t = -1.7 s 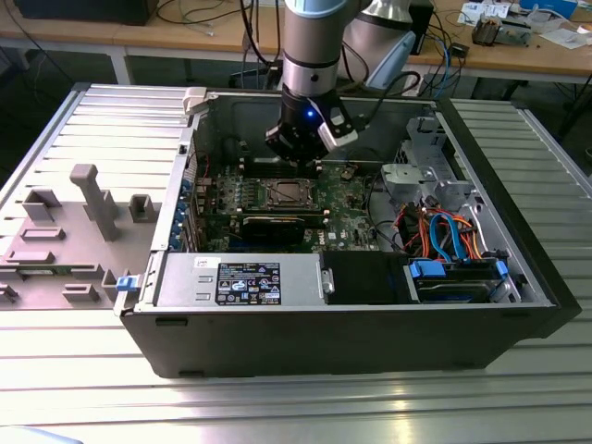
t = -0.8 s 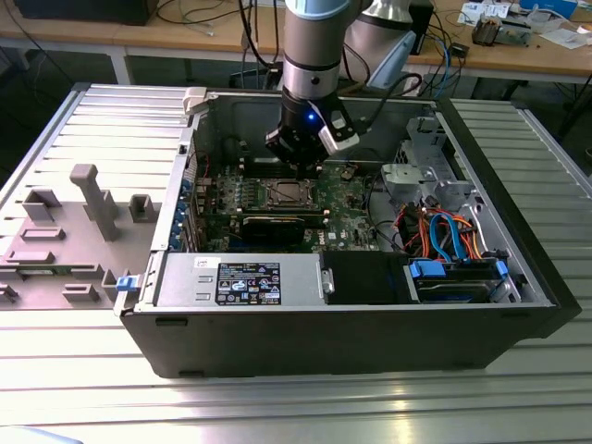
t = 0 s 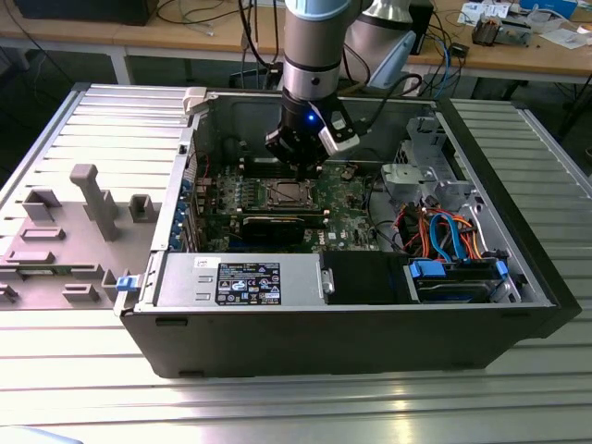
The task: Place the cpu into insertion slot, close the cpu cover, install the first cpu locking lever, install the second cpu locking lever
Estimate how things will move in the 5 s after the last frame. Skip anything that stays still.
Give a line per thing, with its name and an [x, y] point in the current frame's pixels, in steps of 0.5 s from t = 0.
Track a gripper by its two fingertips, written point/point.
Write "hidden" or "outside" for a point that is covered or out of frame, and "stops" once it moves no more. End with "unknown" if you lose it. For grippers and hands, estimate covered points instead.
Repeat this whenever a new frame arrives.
gripper: [300, 179]/[300, 179] [301, 174]/[300, 174] [301, 178]/[301, 178] [301, 184]/[301, 184] [301, 186]/[301, 186] [301, 190]/[301, 190] [295, 192]/[295, 192] [291, 195]/[290, 195] [287, 196]/[287, 196] stops

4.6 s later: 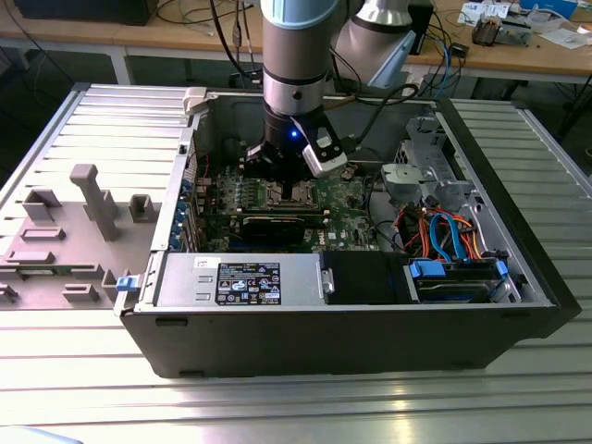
gripper: [287, 196]/[287, 196] [285, 196]/[285, 196] [283, 198]/[282, 198] [277, 200]/[276, 200] [272, 202]/[272, 202] [271, 204]/[270, 204] [270, 206]/[269, 206] stops

